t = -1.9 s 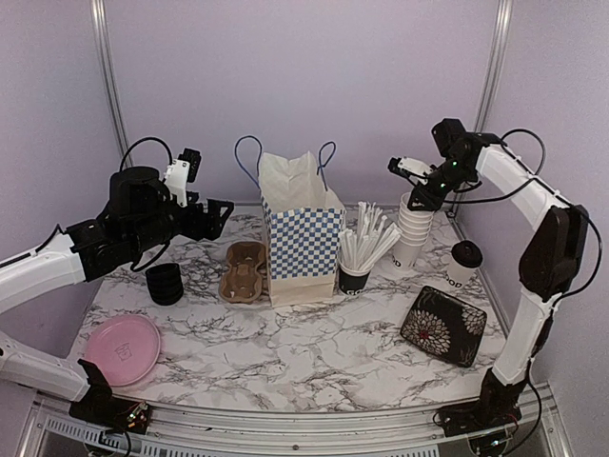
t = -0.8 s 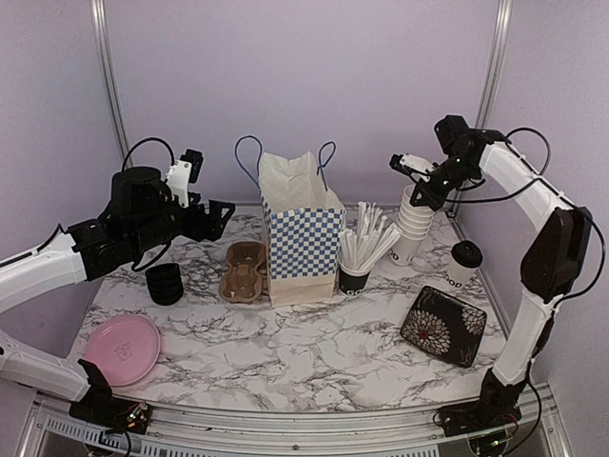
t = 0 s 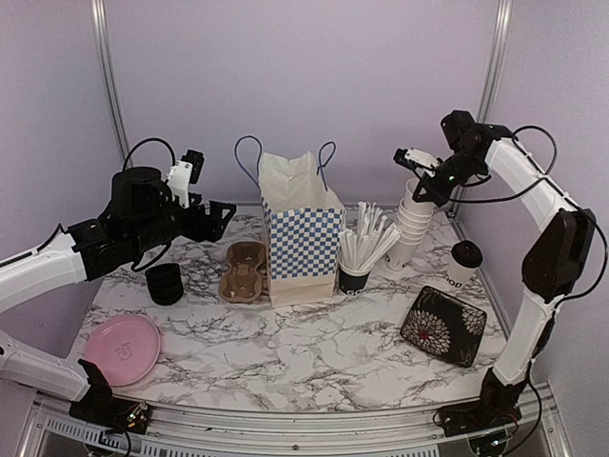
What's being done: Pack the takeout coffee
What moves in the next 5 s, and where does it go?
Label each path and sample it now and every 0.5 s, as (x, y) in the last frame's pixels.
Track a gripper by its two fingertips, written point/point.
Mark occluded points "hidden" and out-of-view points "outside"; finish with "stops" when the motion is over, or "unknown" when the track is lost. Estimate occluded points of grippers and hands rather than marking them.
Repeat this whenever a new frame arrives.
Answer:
white paper cup: (416, 204) (420, 187) (380, 203) (318, 302) (309, 327) (306, 342) stops
robot's left gripper: (200, 199)/(234, 208) (201, 200)/(235, 210) (194, 201)/(229, 212) (196, 199)/(231, 214) (192, 203)/(225, 216) (194, 208)/(226, 222) (187, 204)/(215, 214) (166, 247)/(187, 255) (164, 262)/(180, 268) (168, 269)/(175, 272) (170, 270)/(172, 271)
robot's right gripper: (415, 199)/(416, 199) (420, 181)/(420, 181) (427, 164)/(427, 164) (330, 307)/(330, 306) (310, 340)/(310, 340) (309, 356)/(309, 356) (323, 342)/(314, 320) (367, 323)/(364, 304) (363, 321)/(359, 302) stops

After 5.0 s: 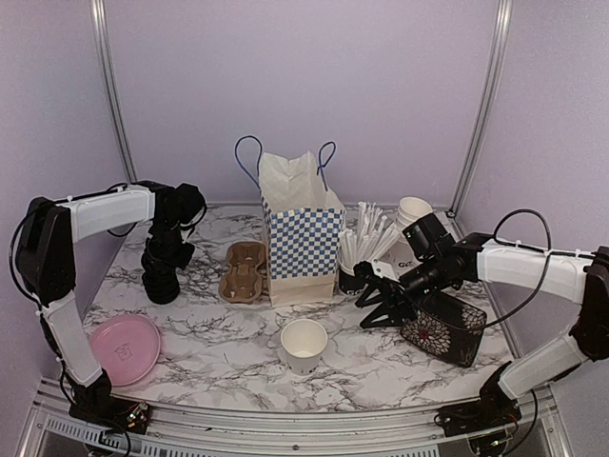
black cup lid: (160, 267) (167, 254) (208, 279) (224, 326) (231, 346) (230, 347) (230, 349) (231, 340) (244, 293) (277, 207) (290, 177)
robot's left gripper: (170, 270)/(172, 271) (181, 260)/(183, 260) (223, 282)/(225, 282) (231, 337)/(236, 339) (232, 334)/(242, 344) (231, 345)/(240, 361) (231, 352)/(236, 363) (233, 357)/(234, 360) (256, 294)/(257, 297) (291, 213)/(293, 218) (296, 192)/(297, 195)
robot's right gripper: (362, 325)/(358, 306) (362, 326)/(357, 307) (362, 328)/(358, 309) (362, 328)/(357, 309) (362, 328)/(357, 309) (362, 327)/(358, 308) (362, 327)/(358, 308) (362, 327)/(358, 308) (358, 291)/(354, 270) (334, 198)/(327, 177) (334, 186)/(312, 187)

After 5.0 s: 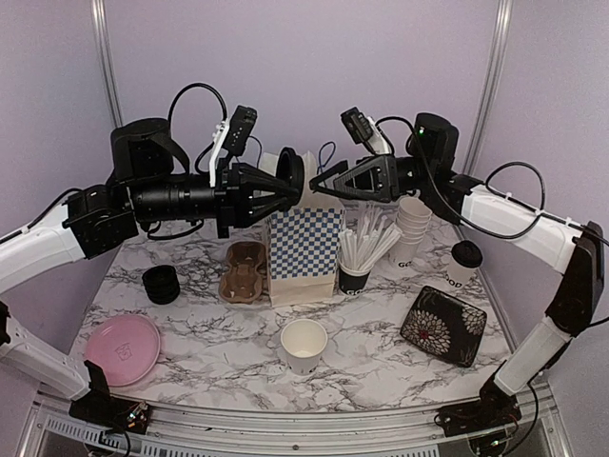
black cup lid: (290, 176) (298, 179) (303, 186) (308, 220) (255, 335) (223, 355) (227, 361) (227, 363) (227, 363) (228, 358) (242, 337)
robot's left gripper: (296, 191)/(298, 195) (302, 194)/(303, 198) (309, 202)/(311, 206) (304, 199)/(311, 212) (287, 215)/(300, 229) (228, 260)/(251, 272) (205, 314)/(233, 330) (212, 334)/(242, 357) (213, 347)/(240, 368) (215, 352)/(237, 370) (229, 310)/(253, 328)
robot's right gripper: (333, 185)/(311, 187) (317, 188)/(293, 189) (314, 189)/(292, 189) (311, 191)/(294, 190) (315, 199)/(305, 197) (346, 214)/(343, 192) (365, 256)/(363, 221) (378, 287)/(380, 254) stops

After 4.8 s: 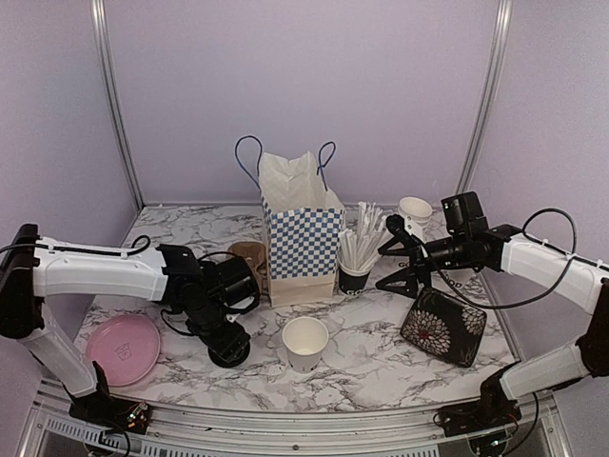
black cup lid: (229, 349) (268, 313) (286, 318) (299, 326) (302, 328) (304, 328) (310, 328) (313, 329) (314, 331) stops
robot's left gripper: (216, 338)/(240, 356) (255, 298)/(277, 318) (276, 313)/(296, 335) (288, 315)/(307, 336) (290, 319)/(308, 341) (293, 315)/(312, 337) (300, 313)/(318, 336) (302, 317)/(320, 340) (303, 319)/(323, 346) (303, 307)/(328, 341) (278, 279)/(309, 306)
robot's right gripper: (377, 285)/(380, 252) (377, 286)/(379, 253) (376, 287)/(379, 254) (376, 289)/(378, 256) (376, 289)/(378, 256) (376, 289)/(378, 256) (376, 290)/(378, 257) (376, 290)/(378, 257) (375, 291)/(375, 260) (375, 283)/(376, 253) (374, 271)/(376, 249)

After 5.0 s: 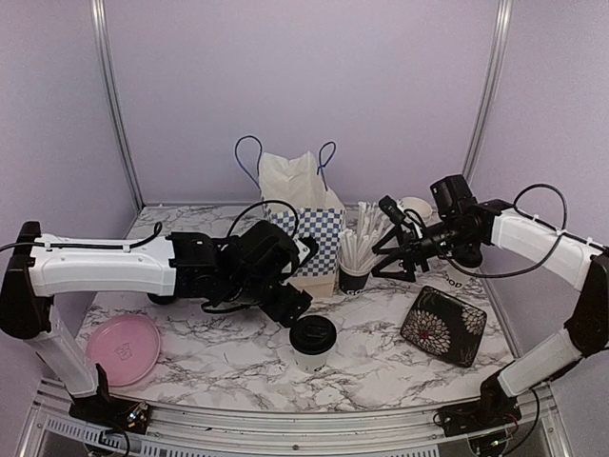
white paper cup: (312, 345) (313, 346) (314, 348) (312, 347) (305, 344) (304, 345) (304, 345) (301, 344) (297, 343) stops
black cup lid: (313, 335) (314, 337) (315, 339) (312, 339) (305, 334) (304, 336) (304, 336) (301, 335) (297, 334) stops
robot's left gripper: (278, 281)/(308, 306) (280, 310)/(309, 322) (283, 317)/(310, 325) (279, 313)/(306, 321) (271, 319)/(298, 326) (276, 325)/(299, 332) (281, 327)/(303, 332) (284, 331)/(306, 335) (276, 324)/(302, 330) (264, 307)/(291, 313) (254, 335)/(271, 332)
robot's right gripper: (373, 272)/(374, 251) (354, 314)/(352, 305) (344, 332)/(343, 324) (337, 335)/(336, 327) (324, 325)/(324, 319) (335, 331)/(334, 321) (328, 351)/(327, 342) (321, 347)/(324, 341) (316, 341)/(320, 332) (319, 332)/(321, 319) (318, 332)/(320, 321)

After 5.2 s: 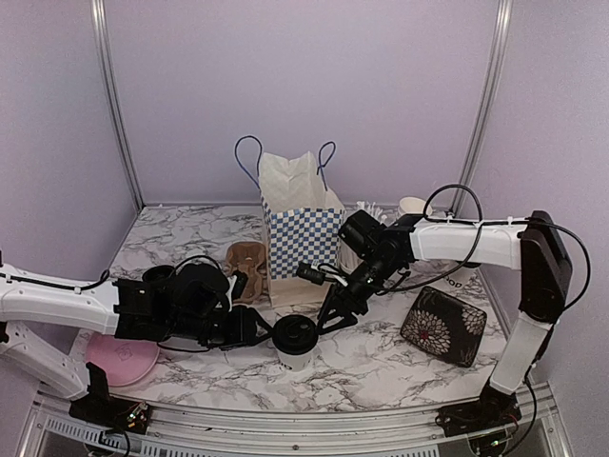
white paper cup: (295, 343) (295, 337) (294, 328) (294, 324) (294, 324) (293, 323) (294, 321) (295, 320) (299, 330) (303, 369) (311, 380)
black cup lid: (295, 334) (295, 328) (294, 317) (294, 314) (294, 314) (293, 313) (294, 311) (295, 310) (299, 329) (305, 385) (315, 401)
robot's left gripper: (257, 337)/(273, 333) (263, 337)/(279, 333) (272, 338)/(284, 333) (264, 325)/(282, 322) (253, 299)/(268, 294) (262, 308)/(274, 304) (266, 309)/(277, 306) (268, 306)/(278, 304) (269, 288)/(287, 290) (256, 261)/(279, 274) (262, 317)/(266, 363)
robot's right gripper: (318, 332)/(320, 320) (315, 333)/(317, 323) (314, 332)/(316, 325) (316, 333)/(318, 323) (320, 318)/(323, 309) (316, 318)/(320, 311) (314, 316)/(318, 310) (314, 316)/(317, 314) (315, 313)/(318, 300) (327, 321)/(324, 302) (359, 317)/(349, 296)

